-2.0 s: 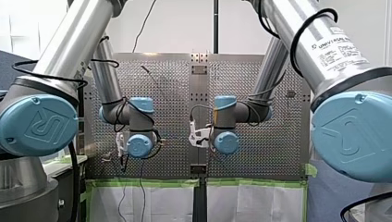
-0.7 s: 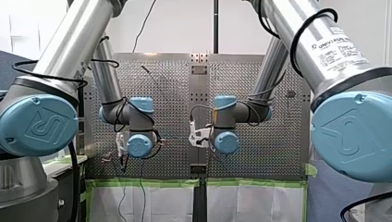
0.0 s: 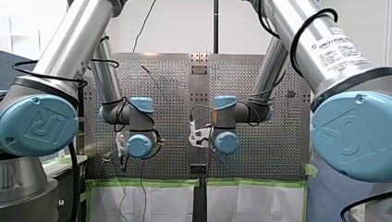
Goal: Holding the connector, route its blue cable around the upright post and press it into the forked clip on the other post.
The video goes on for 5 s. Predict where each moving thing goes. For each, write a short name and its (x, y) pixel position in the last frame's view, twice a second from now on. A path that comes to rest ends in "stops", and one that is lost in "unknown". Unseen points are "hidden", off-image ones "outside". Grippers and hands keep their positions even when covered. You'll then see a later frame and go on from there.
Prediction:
blue cable with connector: (143, 161) (143, 161) (143, 161) (143, 161) (143, 161) (143, 161) (142, 164) (138, 166) (141, 163) (146, 156) (148, 148)
robot's left gripper: (154, 135) (154, 135) (154, 135) (154, 135) (154, 135) (154, 135) (154, 136) (151, 145) (151, 144) (157, 125) (154, 105)
robot's right gripper: (210, 131) (210, 131) (210, 131) (210, 131) (210, 131) (209, 133) (208, 139) (208, 139) (209, 139) (209, 115) (202, 91)

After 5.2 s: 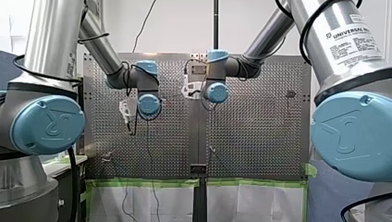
blue cable with connector: (148, 145) (141, 134) (130, 122) (126, 115) (132, 116) (131, 119) (125, 122) (127, 125) (132, 129) (137, 133) (145, 138)
robot's left gripper: (151, 102) (142, 88) (131, 66) (132, 51) (133, 55) (129, 61) (124, 62) (130, 75) (134, 83) stops
robot's right gripper: (200, 88) (193, 80) (191, 71) (188, 58) (188, 52) (184, 62) (187, 66) (190, 70) (192, 78) (196, 89) (203, 108)

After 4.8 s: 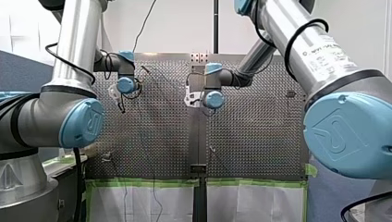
blue cable with connector: (143, 136) (149, 139) (153, 140) (156, 140) (161, 135) (166, 129) (166, 133) (167, 134) (166, 132) stops
robot's right gripper: (201, 98) (207, 128) (209, 144) (218, 155) (229, 170) (242, 181) (244, 199) (245, 196) (246, 182) (247, 168) (246, 152)

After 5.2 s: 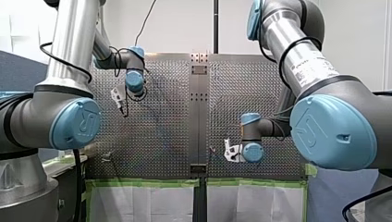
robot's left gripper: (138, 92) (135, 93) (135, 81) (132, 56) (137, 49) (140, 57) (138, 58) (136, 62) (133, 63) (133, 63) (139, 61)

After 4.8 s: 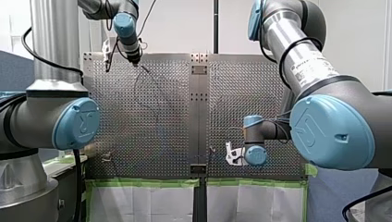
robot's left gripper: (135, 61) (143, 67) (148, 83) (151, 82) (150, 80) (152, 76) (151, 77) (153, 77) (153, 83) (156, 89) (159, 105)

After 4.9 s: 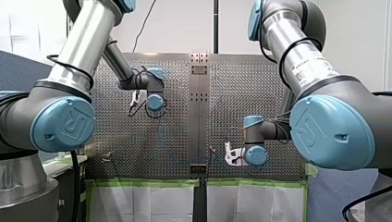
robot's left gripper: (158, 103) (160, 115) (158, 122) (156, 131) (156, 136) (158, 152) (162, 154) (165, 152) (170, 152) (176, 153) (184, 162)

